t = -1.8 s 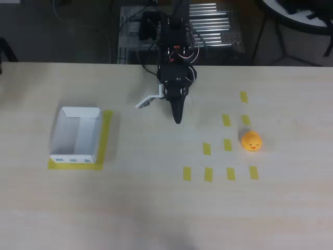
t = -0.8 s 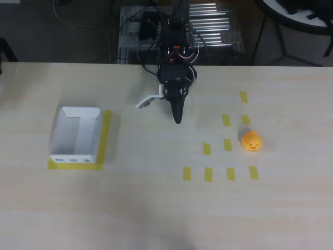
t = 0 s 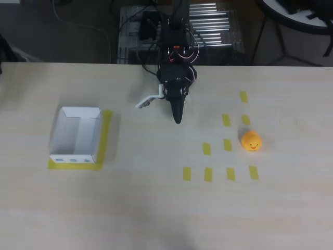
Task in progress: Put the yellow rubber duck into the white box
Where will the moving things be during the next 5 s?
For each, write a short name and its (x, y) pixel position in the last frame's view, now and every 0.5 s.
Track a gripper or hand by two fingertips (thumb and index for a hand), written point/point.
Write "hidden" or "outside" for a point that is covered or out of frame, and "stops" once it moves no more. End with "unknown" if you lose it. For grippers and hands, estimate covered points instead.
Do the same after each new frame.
yellow rubber duck: (251, 141) (251, 141) (251, 141) (251, 141) (251, 141) (251, 141) (251, 141) (251, 141) (251, 141) (250, 141) (235, 131)
human hand: outside outside outside outside outside outside outside (5, 118)/(16, 115) (9, 127)/(23, 124) (8, 133)/(19, 130) (6, 136)/(15, 134)
gripper: (178, 124)/(178, 124) (178, 124)/(178, 124) (178, 124)/(178, 124) (178, 124)/(178, 124) (191, 108)/(191, 108) (218, 101)/(230, 107) (226, 109)/(258, 125) (239, 125)/(271, 143) (239, 130)/(269, 147) (241, 137)/(267, 151) (243, 141)/(251, 146)

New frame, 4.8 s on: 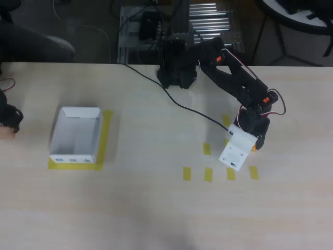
yellow rubber duck: (249, 142) (213, 116) (176, 91) (123, 79) (81, 103) (74, 121) (75, 128) (67, 140) (72, 140) stops
gripper: (240, 140)/(254, 148) (244, 143)/(250, 147) (217, 117)/(221, 119) (113, 82)/(111, 82) (71, 107)/(67, 108) (73, 127)/(70, 129) (73, 128)/(67, 133) (76, 130)/(69, 137) (108, 89)/(108, 89) (173, 106)/(173, 106) (178, 122)/(178, 122)

